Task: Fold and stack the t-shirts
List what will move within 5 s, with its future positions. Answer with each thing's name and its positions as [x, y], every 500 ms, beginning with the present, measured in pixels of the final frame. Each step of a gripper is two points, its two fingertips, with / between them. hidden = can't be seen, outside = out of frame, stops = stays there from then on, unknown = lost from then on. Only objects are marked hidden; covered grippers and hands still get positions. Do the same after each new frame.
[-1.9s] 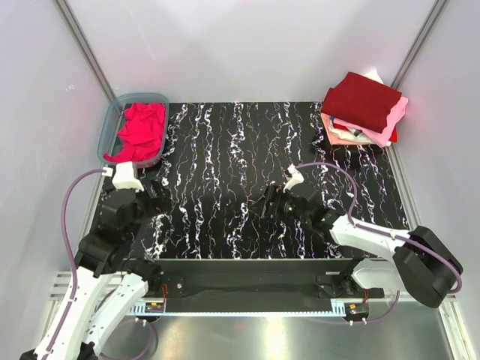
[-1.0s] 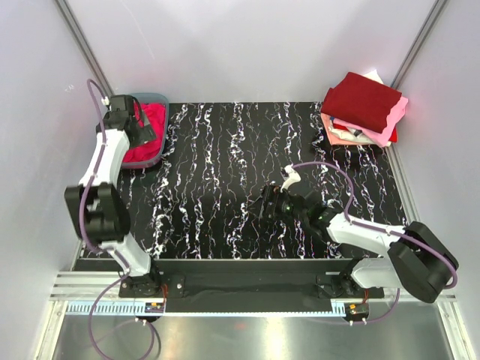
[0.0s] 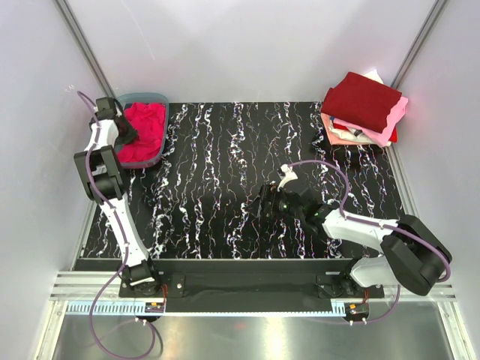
bright pink-red t-shirt: [141, 133] [138, 121] [190, 107] [244, 208] [245, 210] [245, 210] [245, 210] [246, 210] [263, 192] [266, 199] [267, 199]
robot's left gripper: [135, 141]/[138, 139] [135, 96]/[135, 96] [145, 70]/[159, 65] [162, 189]/[181, 179] [165, 208]/[188, 200] [142, 196]/[167, 187] [133, 194]/[158, 185] [132, 195]/[157, 185] [136, 194]/[159, 183] [186, 174]/[206, 166] [203, 161]/[216, 155]
robot's right gripper: [248, 209]/[265, 210] [248, 208]/[265, 209] [267, 202]/[283, 204] [276, 203]/[294, 206] [239, 234]/[261, 231] [187, 243]/[207, 233] [186, 241]/[203, 231] [202, 234]/[202, 234] [311, 177]/[311, 177] [337, 195]/[337, 195] [336, 196]/[336, 196]

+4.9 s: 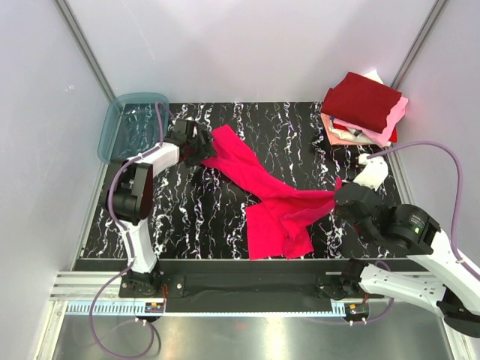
bright pink-red t-shirt: [267, 199] [271, 199] [267, 204] [260, 211] [256, 212] [255, 212] [255, 212] [255, 212] [255, 212] [256, 211] [271, 212]
robot's left gripper: [201, 162]/[217, 155] [207, 153]/[207, 153] [193, 118]/[209, 115] [186, 165]/[209, 163] [201, 175]/[216, 172] [204, 173]/[218, 171] [201, 174]/[215, 171] [203, 173]/[215, 170] [209, 171]/[212, 170] [207, 163]/[207, 163] [161, 141]/[161, 141]
robot's right gripper: [336, 196]/[336, 196] [346, 195]/[346, 195] [352, 194]/[352, 194] [345, 199]/[345, 199] [334, 204]/[334, 204] [332, 205]/[332, 205] [332, 205]/[332, 205] [330, 205]/[330, 205] [329, 205]/[329, 205] [330, 202]/[330, 202] [378, 183]/[378, 183]

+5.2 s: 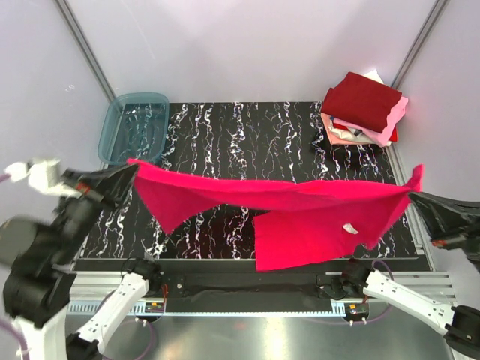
bright pink-red t-shirt: [281, 212] [267, 225] [234, 237] [231, 254] [255, 232] [238, 229] [249, 250] [254, 216] [254, 174] [255, 169] [255, 169]
robot's left gripper: [135, 162]/[135, 162] [102, 141]/[102, 141] [120, 173]/[120, 173] [121, 178]/[121, 178] [119, 163]/[119, 163] [143, 164]/[143, 164] [106, 179]/[106, 179] [141, 84]/[141, 84] [155, 150]/[179, 141] [163, 176]/[185, 170] [199, 192]/[210, 190]
robot's right gripper: [406, 189]/[406, 189] [468, 148]/[468, 148] [246, 234]/[246, 234] [396, 287]/[396, 287] [325, 147]/[325, 147] [260, 225]/[260, 225] [366, 236]/[366, 236] [290, 114]/[290, 114] [290, 112]/[314, 107] [296, 154]/[321, 158] [293, 200]/[315, 208]

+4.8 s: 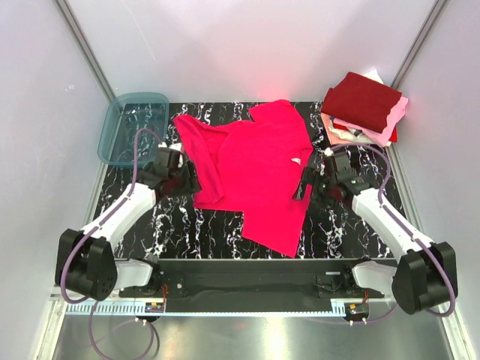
bright pink-red t-shirt: [255, 169] [255, 169] [255, 169] [255, 169] [255, 169] [254, 170] [250, 171] [246, 172] [242, 174] stops
robot's left gripper: [187, 191]/[201, 188] [207, 197]/[215, 195] [211, 198]/[220, 197] [213, 198]/[221, 197] [216, 198]/[216, 198] [208, 187]/[208, 187] [184, 200]/[185, 199] [158, 204]/[158, 204] [148, 213]/[148, 213] [150, 209]/[150, 209] [149, 208]/[149, 208]
robot's right gripper: [293, 198]/[316, 205] [289, 202]/[308, 211] [286, 205]/[304, 214] [285, 207]/[303, 216] [284, 208]/[302, 217] [286, 206]/[304, 214] [287, 209]/[307, 217] [284, 210]/[303, 217] [285, 223]/[307, 229] [292, 245]/[308, 248] [296, 246]/[298, 246]

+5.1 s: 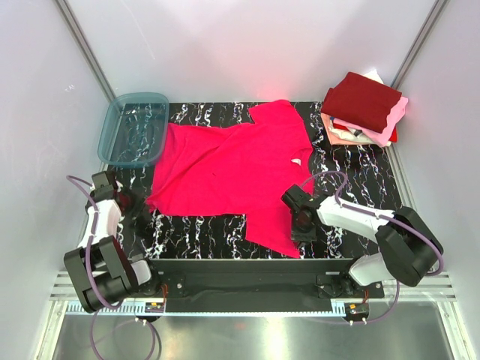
bright pink-red t-shirt: [241, 175] [244, 174] [256, 173] [254, 173] [254, 167] stops
robot's left gripper: [149, 208]/[149, 208] [155, 207]/[155, 207] [162, 209]/[162, 209] [161, 200]/[161, 200] [161, 196]/[161, 196] [164, 191]/[164, 191] [165, 185]/[165, 185] [163, 181]/[170, 177] [150, 195]/[166, 184] [154, 206]/[169, 193] [158, 204]/[165, 197]
robot's right gripper: [297, 246]/[297, 246] [308, 229]/[308, 229] [338, 226]/[338, 226] [330, 216]/[330, 216] [330, 182]/[330, 182] [332, 178]/[332, 178] [333, 175]/[333, 175] [327, 165]/[337, 171] [331, 171]/[351, 187] [321, 202]/[337, 216] [329, 203]/[331, 204]

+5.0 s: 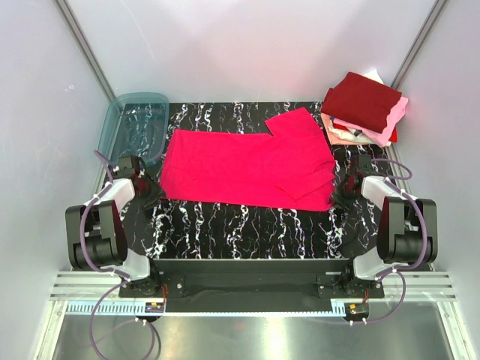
bright pink-red t-shirt: [253, 164] [253, 164] [255, 166] [261, 175] [267, 186] [269, 191] stops
robot's left gripper: [158, 204]/[165, 197] [158, 200]/[167, 191] [165, 191]/[165, 191] [168, 208]/[168, 208] [173, 219]/[173, 219] [149, 206]/[168, 189] [151, 205]/[173, 193] [148, 199]/[171, 188] stops
robot's right gripper: [329, 203]/[331, 204] [330, 203]/[331, 204] [331, 203]/[331, 204] [345, 203]/[346, 204] [355, 210]/[356, 211] [353, 177]/[366, 200] [315, 117]/[332, 129] [294, 121]/[312, 127] [295, 129]/[312, 133] [292, 129]/[308, 132] [289, 115]/[306, 118]

